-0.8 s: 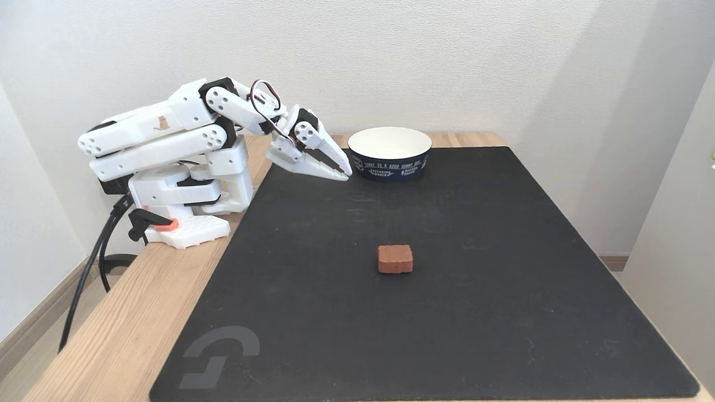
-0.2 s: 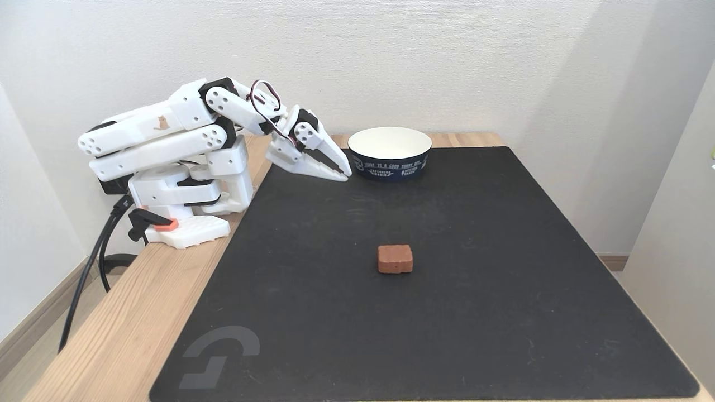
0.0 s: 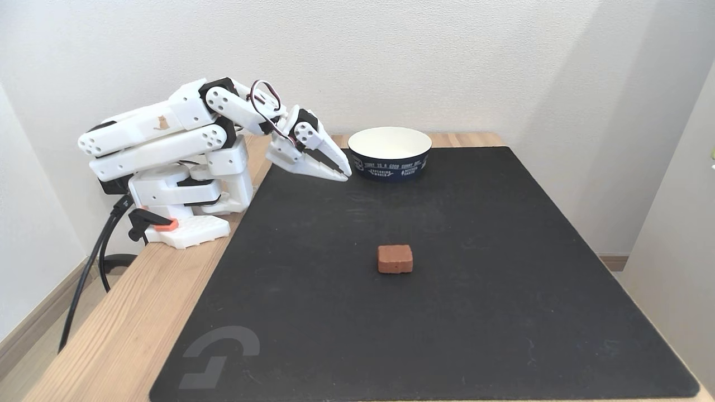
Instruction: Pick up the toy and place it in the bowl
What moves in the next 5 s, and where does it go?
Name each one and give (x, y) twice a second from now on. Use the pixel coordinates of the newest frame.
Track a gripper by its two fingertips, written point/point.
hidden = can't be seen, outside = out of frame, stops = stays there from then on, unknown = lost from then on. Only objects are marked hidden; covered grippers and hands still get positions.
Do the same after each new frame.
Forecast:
brown toy block: (395, 259) (395, 259) (395, 259) (395, 259) (395, 259) (395, 259) (395, 259) (395, 259) (399, 259) (392, 130) (390, 124)
white robot gripper: (346, 179)/(350, 174) (346, 179)/(350, 174) (346, 180)/(375, 133) (353, 221)/(411, 177) (360, 262)/(446, 221) (370, 256)/(442, 238) (361, 262)/(432, 250) (366, 267)/(428, 258) (380, 267)/(421, 264) (384, 144)/(404, 121) (384, 135)/(400, 108)

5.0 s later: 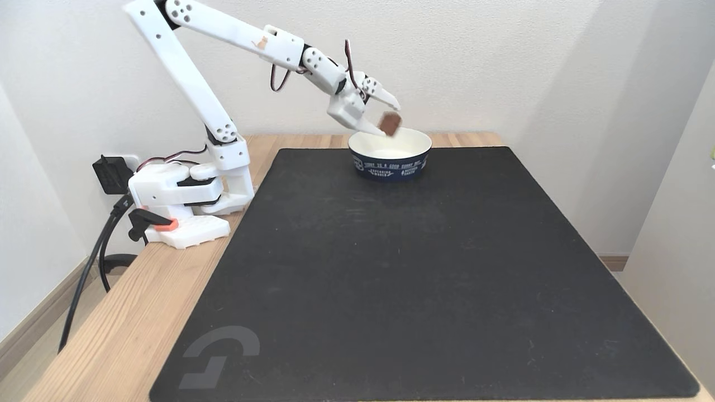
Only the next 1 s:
brown toy block: (390, 124) (396, 134) (403, 144)
white robot gripper: (384, 135)/(400, 108) (375, 153)/(386, 134) (365, 170)/(373, 159)

